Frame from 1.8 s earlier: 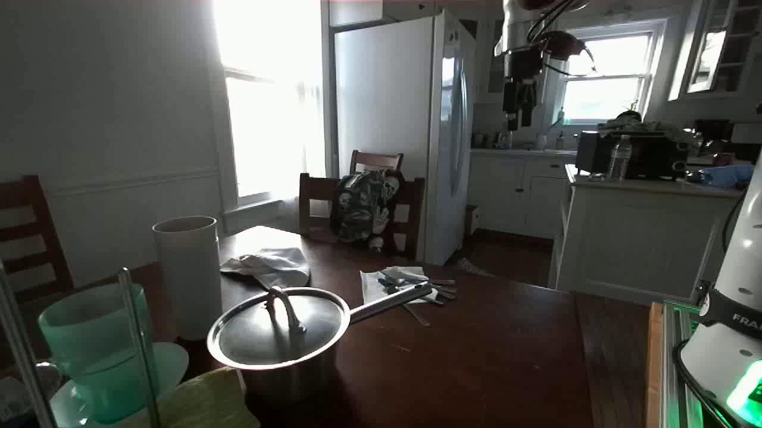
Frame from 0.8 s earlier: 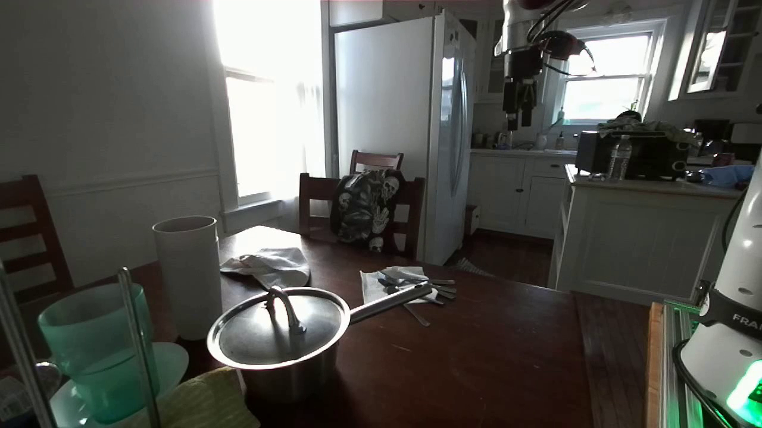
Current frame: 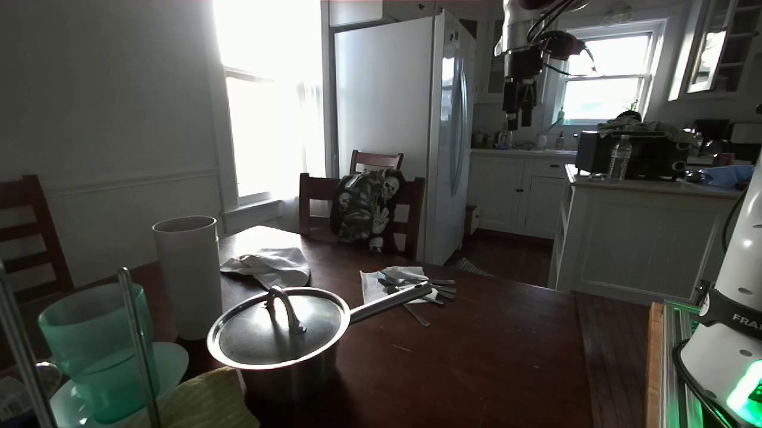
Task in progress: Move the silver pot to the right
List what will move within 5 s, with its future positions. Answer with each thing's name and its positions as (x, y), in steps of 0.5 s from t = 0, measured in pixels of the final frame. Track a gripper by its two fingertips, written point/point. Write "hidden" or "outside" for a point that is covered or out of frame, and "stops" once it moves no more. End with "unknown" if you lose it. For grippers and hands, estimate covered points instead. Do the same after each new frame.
gripper: (526, 126)/(513, 130) (526, 126)/(513, 130) (495, 126)/(489, 130) (470, 136)/(477, 139) (467, 146)/(494, 152) (467, 145)/(496, 152) (464, 149)/(494, 156) (442, 175)/(468, 188) (418, 212)/(441, 229) (399, 250)/(418, 274) (385, 274)/(400, 301)

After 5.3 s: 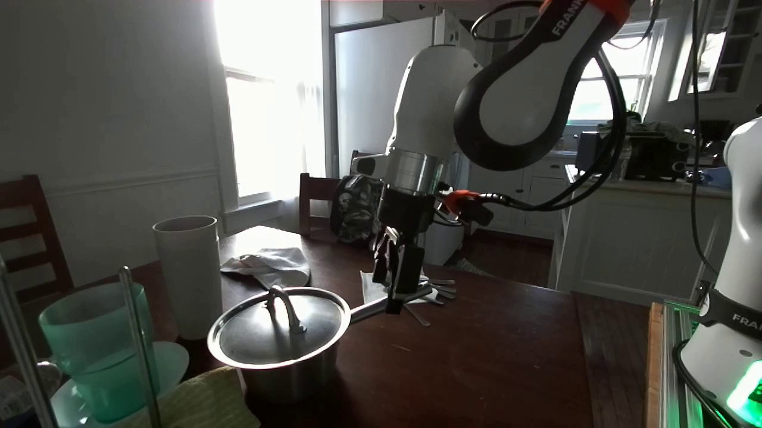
silver pot with lid: (286, 340) (286, 340) (286, 340) (285, 338) (289, 326) (306, 300) (323, 276) (332, 263) stops
gripper: (379, 283)/(393, 311) (372, 295)/(383, 323) (362, 305)/(368, 322) (354, 318)/(358, 328) (356, 309)/(360, 319) (363, 290)/(363, 298) (373, 273)/(371, 279) (375, 259)/(371, 264) (378, 256)/(373, 261) (377, 258)/(372, 264) (375, 257)/(367, 267)

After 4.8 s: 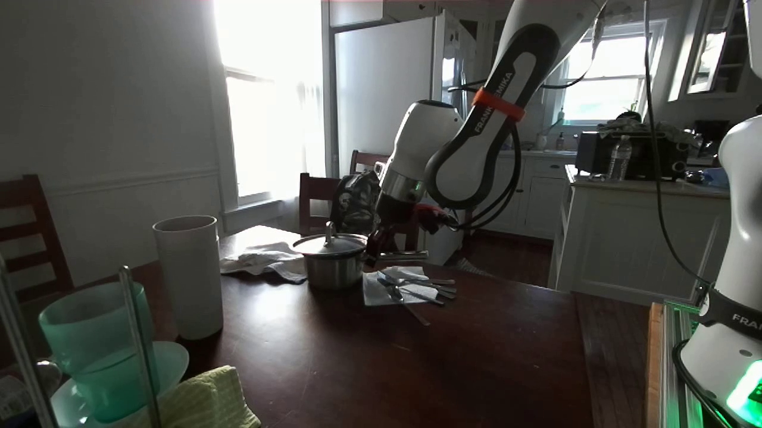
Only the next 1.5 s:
gripper: (376, 260)/(370, 266) (376, 252)/(363, 267) (384, 244)/(373, 262) (392, 207)/(381, 222)

